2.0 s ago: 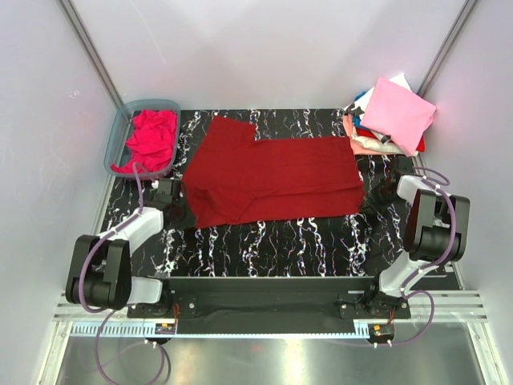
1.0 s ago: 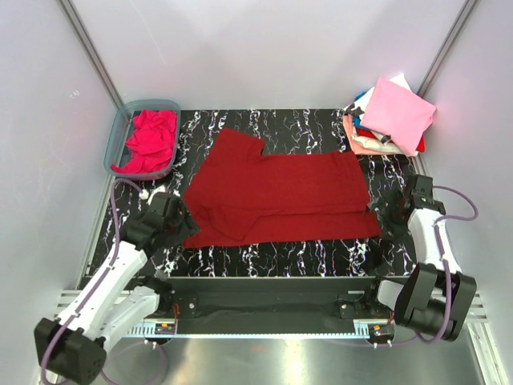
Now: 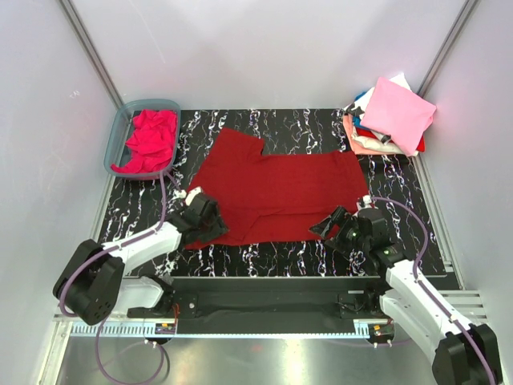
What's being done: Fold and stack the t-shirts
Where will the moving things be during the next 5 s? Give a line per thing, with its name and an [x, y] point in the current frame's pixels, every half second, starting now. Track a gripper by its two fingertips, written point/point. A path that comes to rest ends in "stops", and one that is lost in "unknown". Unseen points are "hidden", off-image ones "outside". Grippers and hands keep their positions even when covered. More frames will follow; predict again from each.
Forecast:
left gripper: [208, 241]/[228, 230] [209, 241]/[228, 230] [216, 233]/[232, 224] [223, 216]/[231, 210] [222, 198]/[235, 189] [215, 179]/[238, 167] [206, 205]/[231, 195] [212, 218]/[238, 208] [216, 212]/[240, 204] [219, 209]/[241, 203] [222, 208]/[242, 203]

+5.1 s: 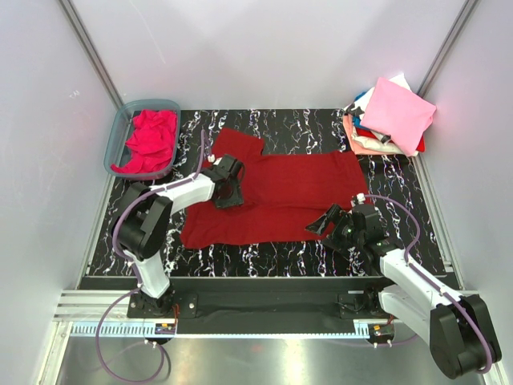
left gripper: [223, 209]/[243, 203] [231, 203]/[241, 200] [237, 182]/[249, 178] [222, 179]/[246, 175] [211, 193]/[235, 191] [208, 201]/[231, 200] [211, 201]/[230, 200] [208, 184]/[226, 182] [205, 158]/[224, 155] [211, 141]/[227, 128] [214, 140]/[229, 129]

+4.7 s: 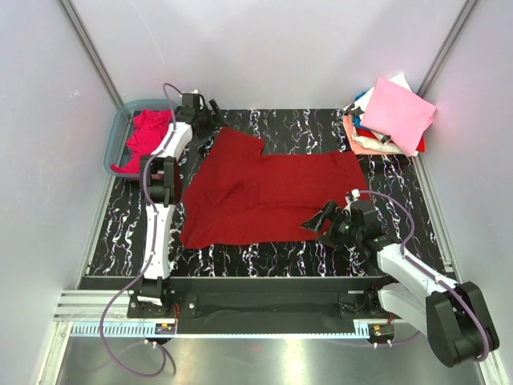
dark red t-shirt: [273, 194] [273, 194] [273, 196] [274, 195] [276, 198] [277, 199] [277, 199] [277, 199] [278, 199] [279, 207] [279, 211]
left gripper: [208, 140]/[225, 125] [220, 140]/[233, 132] [225, 146]/[233, 141] [230, 139]/[234, 136] [235, 150]/[239, 148] [236, 157]/[240, 154] [235, 158]/[239, 155] [233, 158]/[237, 156] [226, 155]/[230, 152] [218, 174]/[222, 171] [204, 198]/[217, 194]
right gripper: [301, 226]/[321, 243] [301, 225]/[321, 242] [302, 225]/[323, 241] [328, 168]/[347, 184] [335, 145]/[353, 158] [337, 148]/[351, 155] [341, 152]/[350, 156] [345, 155]/[350, 158] [345, 153]/[350, 157] [350, 164]/[355, 167] [355, 175]/[365, 180]

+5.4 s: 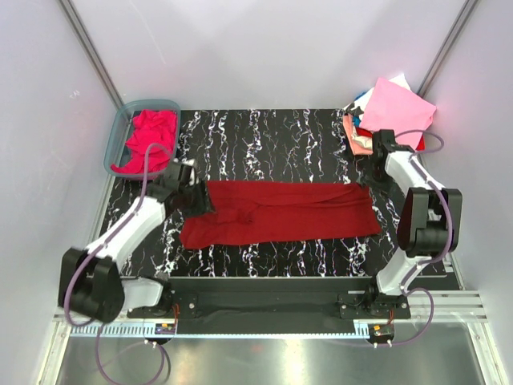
dark red t-shirt: [279, 212] [279, 212] [279, 212] [281, 216] [281, 216] [279, 215] [277, 209] [283, 185] [285, 179] stops
left gripper: [192, 217]/[214, 211] [188, 232]/[211, 222] [207, 216]/[221, 209] [244, 152]/[255, 147] [239, 152]/[254, 143] [231, 196]/[246, 188] [228, 241]/[244, 235] [229, 245]/[244, 238] [236, 247]/[248, 240] [256, 252]/[267, 245] [270, 254]/[279, 248]
right gripper: [358, 182]/[375, 190] [334, 173]/[353, 182] [323, 199]/[341, 207] [295, 248]/[309, 254] [290, 196]/[310, 201] [276, 173]/[296, 177] [263, 159]/[281, 164] [276, 131]/[291, 146] [286, 140]/[304, 159] [314, 185]/[333, 200] [323, 225]/[337, 238]

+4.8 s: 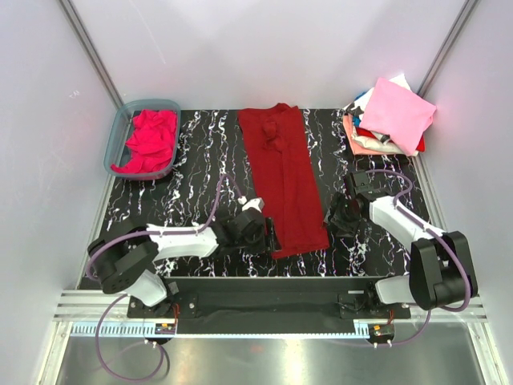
dark red t-shirt: [285, 179] [285, 179] [285, 179] [283, 180] [280, 184] [279, 186] [279, 186] [278, 190] [277, 199] [275, 192] [274, 177]
left gripper: [270, 254]/[281, 247] [271, 253]/[277, 249] [271, 253]/[277, 249] [266, 254]/[271, 250] [255, 258]/[261, 254] [250, 262]/[259, 256] [253, 261]/[266, 254] [256, 264]/[267, 258] [253, 275]/[260, 270] [251, 252]/[257, 248] [248, 208]/[253, 204]
right gripper: [325, 222]/[339, 237] [318, 231]/[332, 240] [317, 233]/[329, 240] [318, 232]/[326, 238] [317, 242]/[327, 250] [318, 249]/[330, 260] [317, 249]/[327, 257] [316, 253]/[322, 256] [315, 260]/[320, 263] [316, 233]/[320, 237] [312, 187]/[316, 191]

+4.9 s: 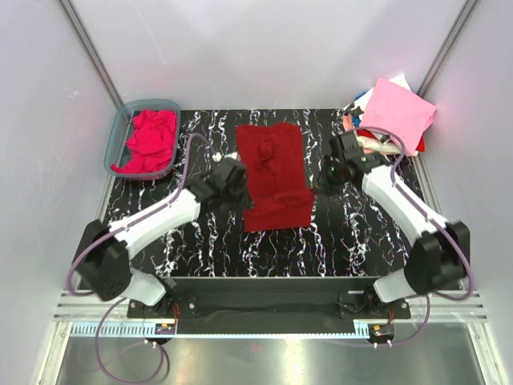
dark red t-shirt: [274, 177] [273, 175] [273, 174] [274, 173] [274, 172] [274, 172] [274, 172] [274, 173] [275, 183] [278, 204] [281, 212]
left gripper: [248, 209]/[253, 205] [246, 198]/[251, 195] [243, 191]/[249, 187] [232, 182]/[246, 176] [224, 187]/[244, 179] [240, 225]/[254, 219] [245, 227]/[256, 221] [251, 226]/[256, 223] [250, 234]/[254, 231] [251, 252]/[255, 248] [248, 257]/[253, 253]
right gripper: [313, 188]/[317, 192] [307, 180]/[311, 182] [302, 172]/[308, 175] [298, 158]/[312, 166] [305, 163]/[324, 174] [306, 205]/[319, 214] [306, 212]/[317, 216] [308, 213]/[313, 217] [310, 224]/[315, 227] [314, 239]/[318, 242] [316, 233]/[320, 237]

